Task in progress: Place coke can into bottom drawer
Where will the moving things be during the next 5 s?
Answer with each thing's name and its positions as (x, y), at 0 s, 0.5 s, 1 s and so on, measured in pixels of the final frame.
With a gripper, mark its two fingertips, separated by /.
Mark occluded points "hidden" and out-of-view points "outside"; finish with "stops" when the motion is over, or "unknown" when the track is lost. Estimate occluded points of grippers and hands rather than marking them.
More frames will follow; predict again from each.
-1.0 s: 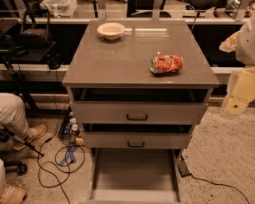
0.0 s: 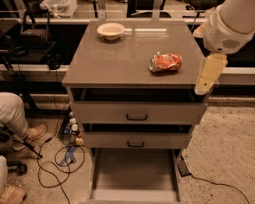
red crushed coke can: (167, 64) (167, 64) (167, 64) (167, 64) (169, 61) (178, 61) (200, 65) (222, 68) (226, 87) (221, 95) (214, 112)
robot gripper with yellow fingers: (200, 92)/(194, 34) (174, 80)/(171, 35) (163, 76)/(163, 42) (160, 75)/(160, 50) (161, 71)/(161, 53) (169, 69)/(169, 53) (188, 73)/(190, 55) (207, 76)/(210, 57) (209, 94)/(211, 75) (206, 101)/(209, 83) (200, 116)/(203, 99)

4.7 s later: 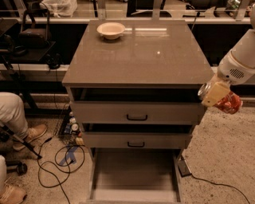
red crushed coke can: (220, 98) (211, 119) (202, 140) (194, 155) (186, 158) (178, 162) (171, 167) (163, 173) (152, 178) (143, 180) (141, 181)
robot gripper with yellow fingers: (205, 104)/(208, 85) (197, 123)/(200, 106) (189, 141)/(192, 127) (181, 154)/(184, 143) (175, 156)/(177, 146) (168, 159)/(170, 151) (162, 164)/(163, 156) (153, 171)/(155, 163) (143, 175)/(144, 169) (135, 177)/(136, 171) (133, 177)/(134, 171)

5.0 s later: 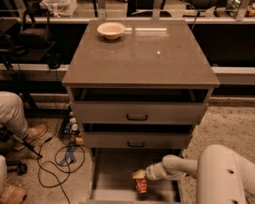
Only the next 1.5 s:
red crushed coke can: (141, 181) (144, 184) stops
robot gripper with yellow fingers: (133, 177)/(134, 171) (136, 177)/(138, 171) (143, 172)/(145, 167) (149, 167)/(151, 163)

